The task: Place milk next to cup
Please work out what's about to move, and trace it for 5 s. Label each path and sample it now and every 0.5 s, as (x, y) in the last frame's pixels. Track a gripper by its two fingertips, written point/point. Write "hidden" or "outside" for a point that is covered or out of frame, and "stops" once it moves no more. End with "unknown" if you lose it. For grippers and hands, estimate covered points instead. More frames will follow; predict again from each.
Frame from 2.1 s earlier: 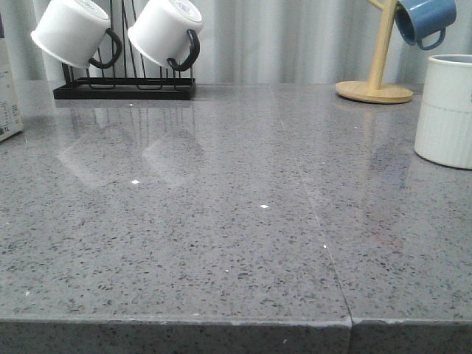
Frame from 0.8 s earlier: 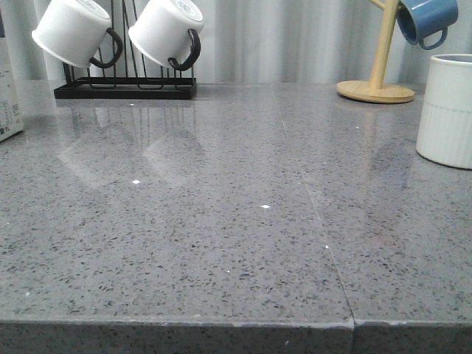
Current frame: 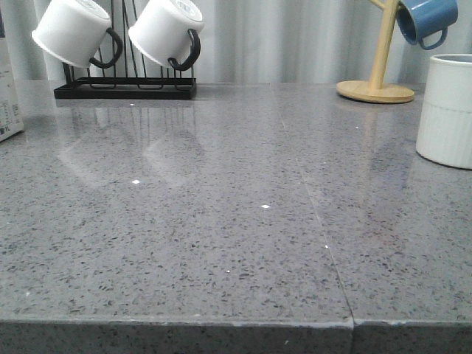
white HOME mug: (459, 111) (459, 111) (459, 111) (438, 99) (336, 64) (243, 97) (242, 105) stops
robot's right gripper: outside outside outside outside (346, 65)/(350, 65) (266, 108)/(270, 107) (264, 116)/(277, 114) (296, 95)/(311, 93) (406, 62)/(406, 62) outside outside

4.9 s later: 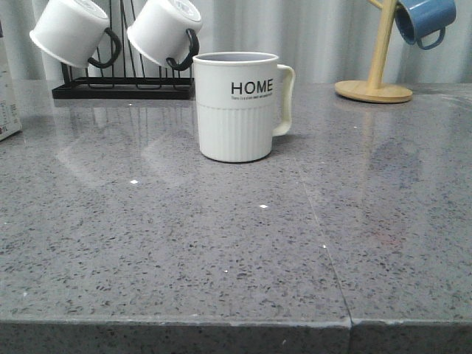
blue and white milk carton: (4, 83) (4, 83) (4, 83) (4, 82) (9, 75) (50, 55) (121, 67) (150, 72) stops
robot's left gripper: outside outside outside outside outside outside (118, 12)/(154, 8) (112, 19)/(165, 15) outside outside outside

